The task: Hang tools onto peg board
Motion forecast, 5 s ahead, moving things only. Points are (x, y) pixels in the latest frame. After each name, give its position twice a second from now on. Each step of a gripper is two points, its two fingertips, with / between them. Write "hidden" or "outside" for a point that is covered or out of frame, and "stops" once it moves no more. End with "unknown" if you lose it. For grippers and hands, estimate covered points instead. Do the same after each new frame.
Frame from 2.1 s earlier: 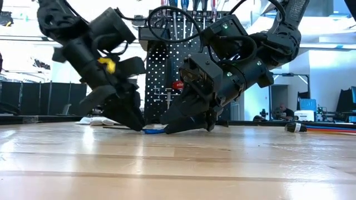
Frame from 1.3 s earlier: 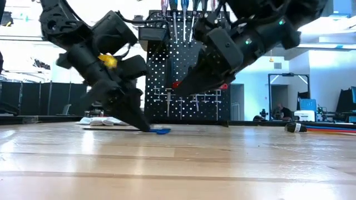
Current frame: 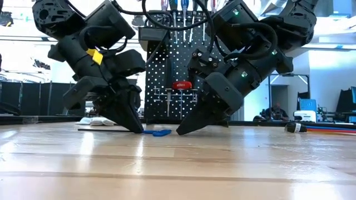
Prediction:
blue-handled hex key: (129, 131) (120, 131) (126, 126) (124, 129) (123, 132) (123, 132) (120, 132) (119, 131) (128, 126) (133, 122) (136, 120)
robot's left gripper: (122, 141)/(121, 142) (125, 126)/(125, 126) (128, 122)/(128, 122) (129, 121)/(129, 121) (128, 122)/(128, 122) (121, 105)/(121, 105) (91, 91)/(91, 91) (77, 112)/(72, 114) (73, 118)/(66, 121) (84, 106)/(78, 108) (85, 105)/(79, 107)
robot's right gripper: (167, 132)/(170, 131) (164, 119)/(165, 117) (162, 117)/(164, 115) (149, 96)/(154, 99) (135, 113)/(141, 114) (133, 141)/(137, 139) (137, 141)/(137, 141) (130, 135)/(130, 135) (134, 113)/(134, 113) (136, 111)/(136, 111) (128, 102)/(133, 104)

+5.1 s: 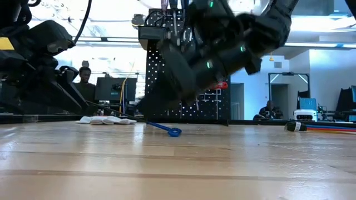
blue-handled hex key: (137, 119) (138, 118) (139, 117) (142, 117) (134, 108) (119, 60) (111, 18) (113, 16) (132, 40) (160, 56) (173, 58)
robot's left gripper: (85, 105)/(79, 107) (89, 99)/(83, 100) (105, 98)/(99, 103) (108, 110)/(108, 110) (95, 112)/(95, 112) (76, 65)/(76, 65) (66, 45)/(66, 45) (68, 45)/(68, 45) (75, 62)/(71, 60) (78, 74)/(73, 72) (78, 74)/(73, 73)
robot's right gripper: (127, 108)/(134, 110) (133, 129)/(134, 129) (129, 124)/(129, 124) (127, 122)/(127, 122) (158, 98)/(159, 97) (157, 76)/(157, 75) (135, 45)/(136, 44) (127, 42)/(127, 42) (142, 66)/(143, 66) (172, 64)/(172, 64) (181, 57)/(181, 57)

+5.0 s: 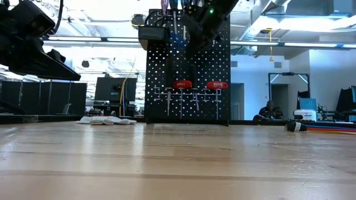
blue-handled hex key: (173, 58) (174, 60) (173, 61) (172, 69) (173, 58) (173, 58) (173, 61) (173, 63) stops
robot's left gripper: (78, 74)/(73, 73) (78, 74)/(73, 73) (78, 74)/(73, 73) (78, 74)/(73, 73) (78, 74)/(73, 73) (81, 75)/(77, 74) (86, 68)/(82, 67) (103, 57)/(102, 58) (104, 61)/(105, 62) stops
robot's right gripper: (181, 57)/(181, 57) (183, 60)/(183, 60) (182, 66)/(182, 66) (180, 70)/(180, 70) (181, 54)/(182, 54) (183, 57)/(183, 57) (184, 57)/(184, 58) (180, 67)/(180, 68) (177, 65)/(177, 66) (181, 66)/(182, 66) (181, 68)/(181, 68)

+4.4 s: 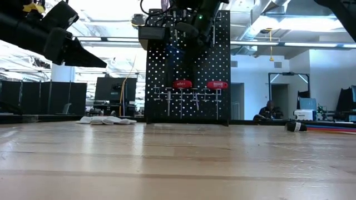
robot's left gripper: (104, 62)/(104, 63) (104, 62)/(104, 63) (110, 70)/(111, 70) (124, 80)/(124, 80) (141, 89)/(141, 89) (150, 78)/(150, 78) (156, 73)/(159, 75) (154, 72)/(157, 74) (160, 71)/(162, 73) stops
robot's right gripper: (182, 64)/(182, 64) (180, 68)/(181, 68) (184, 69)/(185, 69) (183, 62)/(183, 62) (181, 61)/(181, 61) (181, 61)/(182, 61) (181, 61)/(182, 61) (181, 61)/(182, 61) (181, 60)/(181, 60) (180, 60)/(180, 60) (177, 58)/(180, 60)

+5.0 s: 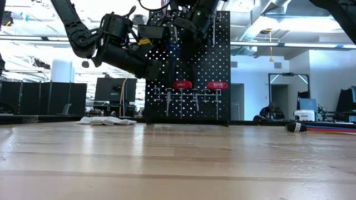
blue-handled hex key: (170, 64) (169, 64) (168, 64) (167, 65) (166, 66) (165, 68) (164, 69) (162, 81) (159, 92) stops
robot's left gripper: (161, 73)/(161, 73) (160, 76)/(160, 76) (153, 85)/(155, 90) (151, 82)/(153, 89) (154, 79)/(155, 85) (136, 88)/(136, 95) (129, 96)/(130, 101) (133, 88)/(134, 91) stops
robot's right gripper: (177, 58)/(180, 60) (178, 59)/(179, 59) (178, 61)/(178, 61) (175, 60)/(176, 60) (172, 59)/(173, 59) (171, 60)/(172, 60) (170, 66)/(170, 66) (170, 67)/(171, 68) (184, 57)/(186, 58) (195, 38)/(196, 40) (220, 47)/(219, 48)

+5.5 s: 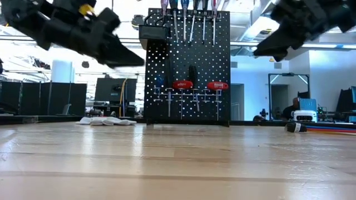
robot's left gripper: (142, 63)/(142, 62) (95, 26)/(95, 26) (92, 47)/(92, 47) (92, 47)/(92, 47) (92, 49)/(92, 49) (91, 53)/(91, 53) (91, 45)/(91, 45) (91, 48)/(91, 48) (92, 48)/(92, 48) (88, 47)/(88, 47) (87, 48)/(87, 48)
robot's right gripper: (245, 53)/(242, 58) (260, 37)/(255, 43) (274, 42)/(269, 45) (273, 42)/(272, 43) (279, 48)/(278, 49) (275, 55)/(274, 56) (280, 48)/(279, 49) (297, 40)/(295, 41) (293, 38)/(292, 38) (281, 47)/(280, 47) (283, 52)/(282, 53)

